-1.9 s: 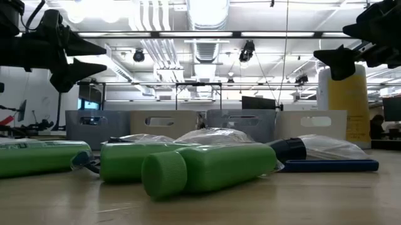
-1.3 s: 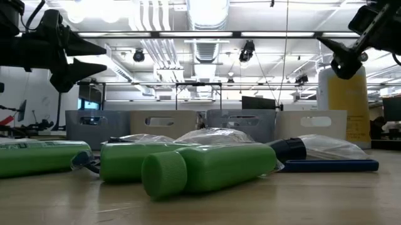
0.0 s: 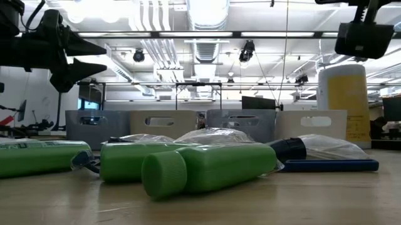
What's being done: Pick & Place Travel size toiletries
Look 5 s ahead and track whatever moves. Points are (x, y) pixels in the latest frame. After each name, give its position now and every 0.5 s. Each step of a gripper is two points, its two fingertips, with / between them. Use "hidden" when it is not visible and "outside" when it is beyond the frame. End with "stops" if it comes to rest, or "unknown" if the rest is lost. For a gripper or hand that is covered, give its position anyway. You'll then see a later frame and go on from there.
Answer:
blue razor: (323, 165) (323, 165) (323, 165) (323, 165) (323, 165) (335, 167) (307, 88) (294, 69) hidden hidden hidden
green bottle: (212, 169) (212, 169) (212, 169) (212, 169) (212, 169) (213, 175) (210, 178) stops
robot's right gripper: outside/(350, 41) (359, 56)/(330, 90) (343, 87)/(313, 101) (347, 137)/(316, 137) (356, 189)/(324, 177) (336, 184)/(334, 183) (307, 91)/(307, 92) (287, 70)/(289, 71) (302, 112)/(309, 113) (249, 56)/(263, 68) (314, 96)/(317, 101)

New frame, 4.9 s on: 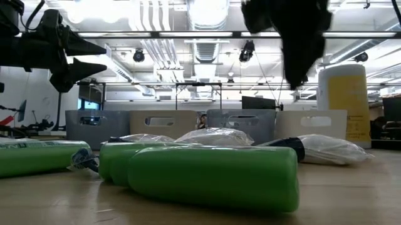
clear bag of cotton items: (327, 149) (327, 149) (327, 149) (327, 149) (327, 150) (332, 151) (335, 149) (279, 92) (239, 87) (233, 123) (233, 134)
dark blue tube: (269, 153) (269, 153) (269, 153) (269, 153) (269, 153) (269, 153) (260, 153) (253, 153) stops
robot's right gripper: (290, 83)/(295, 92) (356, 108)/(357, 118) (345, 120)/(338, 118) (339, 128)/(354, 140) (339, 134)/(362, 147) (330, 144)/(348, 160) (325, 161)/(335, 170) (281, 74)/(282, 74) (231, 79)/(232, 79) (226, 107)/(237, 108) (231, 59)/(243, 81)

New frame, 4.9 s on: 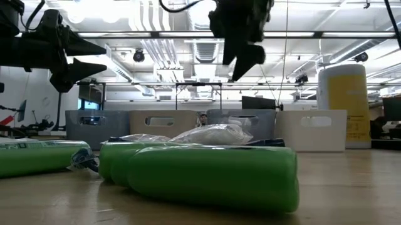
clear bag of cotton items: (211, 139) (211, 139) (211, 139) (212, 138) (210, 118) (217, 96) (242, 108) (239, 130) stops
robot's left gripper: (106, 71)/(106, 57) (106, 69)/(106, 55) (106, 67)/(106, 46) (106, 68)/(107, 47) (103, 75)/(102, 52) (96, 73)/(89, 47) (44, 103)/(41, 81) (32, 109)/(5, 90) outside/(2, 117) (62, 117)/(46, 103) (43, 151)/(16, 138)
robot's right gripper: (227, 66)/(236, 80) (228, 101)/(258, 123) (219, 121)/(256, 146) (204, 125)/(246, 155) (197, 122)/(218, 140) (226, 61)/(226, 61) (238, 87)/(243, 91) (230, 56)/(247, 71) (239, 55)/(257, 70) (240, 57)/(257, 71) (241, 59)/(258, 72)

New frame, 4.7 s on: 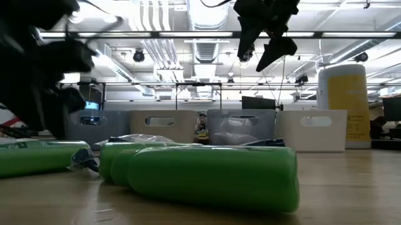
clear bag of cotton items: (14, 148) (24, 147) (91, 91) (155, 35) (192, 23) (204, 36) (231, 84) (242, 121) stops
clear bag of cotton items: (140, 145) (140, 145) (140, 145) (140, 145) (140, 145) (140, 145) (140, 145) (140, 145) (140, 145) (161, 143) (170, 131)
robot's left gripper: (62, 137)/(42, 129) (30, 154)/(8, 145) (94, 72)/(93, 72) outside outside outside (162, 16)/(166, 7) (146, 70)/(139, 54) (122, 126)/(125, 105) (141, 152)/(147, 137) (154, 130)/(154, 130)
robot's right gripper: (240, 58)/(258, 71) (241, 59)/(258, 71) (235, 36)/(250, 56) outside/(217, 3) outside/(199, 7) (202, 11)/(203, 13) (230, 74)/(230, 74) (238, 109)/(246, 114) (228, 71)/(246, 83) (227, 62)/(244, 73) (230, 54)/(243, 66)

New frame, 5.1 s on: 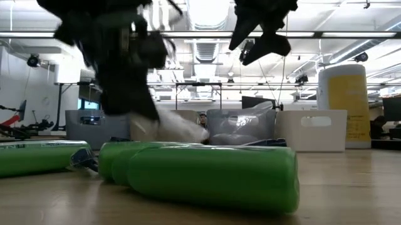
clear bag of cotton items: (170, 128) (170, 36) (173, 5) (183, 6) (186, 9) (186, 8) (196, 9) (202, 13) (200, 18) (196, 21) (227, 81)
robot's left gripper: (157, 110)/(157, 110) (165, 5)/(165, 5) outside outside outside outside outside (184, 6)/(184, 6) (185, 11)/(185, 11) (178, 18)/(178, 16) (139, 54)/(140, 47)
robot's right gripper: (232, 51)/(244, 65) (206, 13)/(217, 43) (202, 5)/(203, 36) outside/(193, 26) (197, 22)/(204, 52) (196, 12)/(203, 46) outside/(199, 30) outside/(199, 22) (200, 15)/(201, 27) (200, 24)/(200, 25) (227, 75)/(227, 75)

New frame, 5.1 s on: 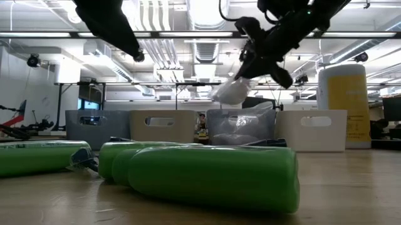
green bottle: (209, 178) (209, 178) (209, 178) (209, 178) (209, 178) (185, 179) (177, 182) stops
green bottle with label: (33, 159) (33, 159) (33, 159) (30, 159) (27, 159) (23, 159) stops
clear bag of cotton items: (232, 91) (239, 112) (241, 118) stops
plastic-wrapped razor: (94, 163) (94, 163) (94, 163) (94, 163) (94, 163) (103, 141) (168, 17) hidden hidden hidden hidden
robot's left gripper: (137, 54)/(138, 46) (103, 71)/(92, 54) (106, 69)/(86, 51) (121, 143)/(103, 143) (120, 167)/(111, 171) (127, 143)/(125, 144) (181, 15)/(182, 13) outside outside outside outside
robot's right gripper: (236, 80)/(236, 80) (236, 101)/(240, 105) (232, 64)/(246, 82) (247, 56)/(262, 76) (249, 59)/(264, 78) (251, 51)/(262, 68) outside/(249, 13) outside outside outside outside

